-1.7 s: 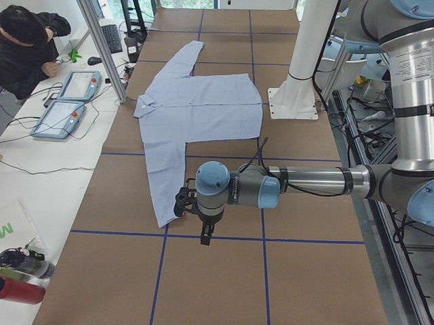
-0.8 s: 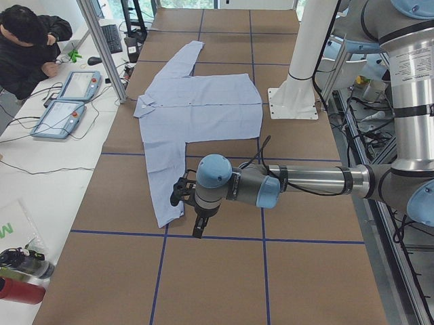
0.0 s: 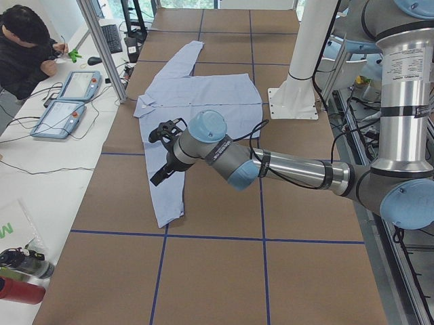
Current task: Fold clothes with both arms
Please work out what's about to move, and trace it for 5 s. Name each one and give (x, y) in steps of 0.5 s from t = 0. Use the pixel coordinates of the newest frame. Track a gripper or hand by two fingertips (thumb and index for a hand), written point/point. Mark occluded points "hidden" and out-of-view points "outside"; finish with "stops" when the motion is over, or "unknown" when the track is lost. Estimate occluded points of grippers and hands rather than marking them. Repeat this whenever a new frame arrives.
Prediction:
hand on the left: (56, 62)/(56, 66) (56, 58)/(58, 61) (57, 53)/(59, 57) (56, 49)/(57, 52) (51, 45)/(50, 47) (47, 41)/(44, 41) (45, 39)/(40, 38) (44, 40)/(40, 38) (43, 40)/(39, 38) (45, 38)/(40, 36) (45, 34)/(40, 33)
hand on the right: (62, 47)/(66, 51) (62, 43)/(64, 48) (61, 40)/(63, 45) (61, 38)/(63, 43) (63, 38)/(65, 44) (65, 38)/(68, 44) (66, 38)/(69, 44) (66, 38)/(69, 44) (66, 39)/(69, 45) (66, 39)/(69, 45) (65, 36)/(67, 41)
robot's right gripper: (220, 1)/outside (215, 8)/(216, 4) (205, 24)/(207, 21) (201, 39)/(204, 35) (201, 44)/(203, 40) (200, 46)/(202, 42) (200, 45)/(200, 44) (198, 42)/(198, 42) (187, 42)/(187, 42) (177, 55)/(177, 55) (172, 76)/(172, 76)

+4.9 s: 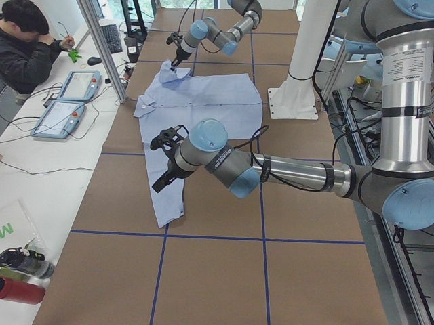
hand on the left: (46, 36)/(41, 35) (41, 29)/(37, 28) (36, 22)/(32, 21) (32, 17)/(29, 16) (31, 18)/(31, 16) (26, 21)/(26, 19) (20, 24)/(18, 22) (14, 26)/(11, 25) (20, 26)/(15, 24) stops
hand on the right: (66, 39)/(68, 45) (61, 31)/(62, 32) (55, 23)/(56, 20) (51, 16)/(51, 10) (50, 15)/(49, 9) (49, 27)/(49, 25) (48, 42)/(50, 45) (47, 56)/(50, 64) (49, 57)/(53, 65) (56, 59)/(62, 65) (63, 61)/(70, 65)
robot's left gripper: (158, 188)/(177, 173) (158, 189)/(177, 173) (159, 189)/(177, 174) (159, 190)/(178, 174) (157, 187)/(176, 172) (152, 187)/(171, 172) (153, 195)/(169, 177) (159, 213)/(170, 194) (171, 218)/(178, 199) (175, 220)/(181, 203) (175, 218)/(180, 202)
robot's right gripper: (172, 71)/(172, 70) (177, 90)/(177, 90) (179, 99)/(179, 98) (180, 106)/(184, 101) (175, 96)/(182, 86) (174, 64)/(178, 56) (187, 32)/(188, 25) (198, 14)/(198, 8) (201, 10)/(201, 6) stops

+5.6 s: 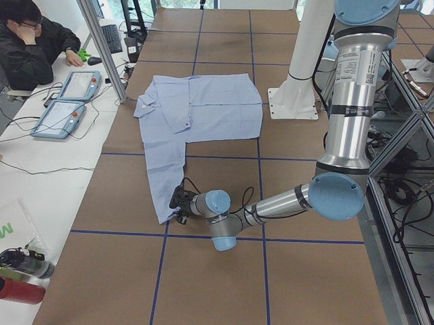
light blue shirt: (189, 125) (189, 123) (191, 119) (192, 116) (194, 112) (195, 111) (197, 109) stops
hand on the left: (18, 27)/(14, 24) (21, 28)/(17, 25) (20, 28)/(16, 25) (19, 28)/(15, 25) (18, 28)/(14, 25) (34, 37)/(34, 37) (53, 46)/(57, 51) stops
hand on the right: (71, 62)/(80, 66) (70, 62)/(79, 66) (71, 61)/(80, 63) (72, 60)/(80, 60) (72, 58)/(80, 57) (57, 43)/(60, 39) (39, 24)/(37, 18) (39, 24)/(35, 18) (40, 26)/(36, 20) (41, 27)/(37, 21) (42, 28)/(38, 23)
robot's left gripper: (175, 213)/(178, 205) (183, 199)/(183, 199) (177, 174)/(177, 174) (165, 135)/(165, 135) (175, 100)/(175, 100) (187, 83)/(187, 83) (194, 83)/(194, 83) (199, 81)/(199, 81) (200, 81)/(202, 74) (204, 84)/(209, 72) (210, 86)/(217, 74)
robot's right gripper: (202, 10)/(201, 5) (202, 10)/(202, 5) (202, 10)/(202, 5) (203, 10)/(203, 6) (204, 11)/(203, 6) (204, 11)/(204, 6) (204, 11)/(204, 6) (204, 11)/(204, 6) (204, 11)/(204, 6) (205, 11)/(205, 6) (213, 24)/(216, 20)

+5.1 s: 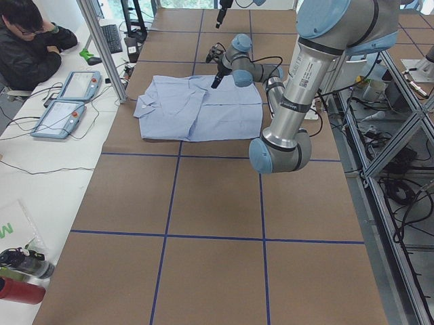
hand on the right: (43, 28)/(39, 23) (41, 24)/(37, 18) (40, 20)/(36, 14) (40, 18)/(36, 12) (43, 23)/(39, 18) (45, 26)/(41, 22) (47, 27)/(44, 23) (47, 27)/(44, 23) (49, 30)/(47, 27) (58, 43)/(60, 42) (67, 55)/(72, 57)
robot's left gripper: (213, 88)/(219, 75) (223, 111)/(228, 98) (245, 130)/(245, 116) (257, 135)/(255, 126) (259, 137)/(257, 130) (258, 139)/(257, 133) (257, 138)/(256, 135) (254, 138)/(253, 135) (253, 138)/(253, 135) (253, 136)/(253, 133) (252, 134)/(252, 131)
robot's right gripper: (218, 29)/(220, 25) (236, 39)/(239, 34) (238, 43)/(242, 38) stops

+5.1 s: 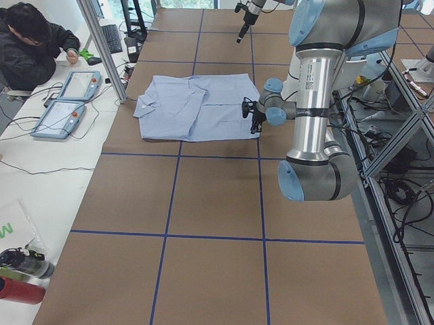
robot's right gripper: (238, 43)/(241, 39) (237, 45)/(241, 40) (237, 45)/(241, 40) (237, 45)/(241, 40) (237, 45)/(240, 40) (237, 45)/(240, 40) (236, 49)/(239, 45) (238, 58)/(241, 55) (243, 68)/(245, 65) (244, 74)/(246, 71) (246, 75)/(247, 72)

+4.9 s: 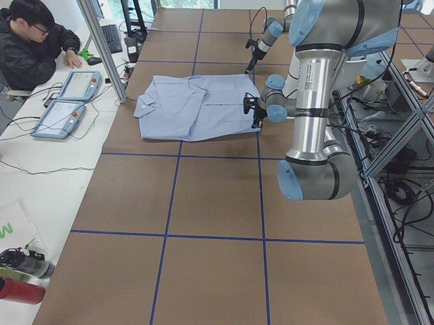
light blue shirt: (198, 108) (198, 108) (198, 108) (198, 108) (198, 107) (197, 107) (200, 106) (205, 103) (210, 101) (208, 103) (203, 108)
robot's left gripper: (253, 128)/(253, 128) (253, 127)/(253, 127) (253, 127)/(253, 126) (253, 126)/(253, 126) (253, 126)/(253, 126) (253, 125)/(253, 125) (253, 121)/(253, 121) (252, 98)/(252, 98) (255, 78)/(255, 78) (220, 89)/(220, 89) (193, 101)/(193, 101)
robot's right gripper: (245, 75)/(247, 72) (246, 76)/(247, 73) (246, 76)/(247, 73) (245, 76)/(246, 73) (243, 78)/(244, 76) (242, 77)/(242, 77) (242, 73)/(242, 72) (247, 47)/(247, 47) (251, 31)/(251, 30) (232, 33)/(232, 33) (211, 40)/(211, 40)

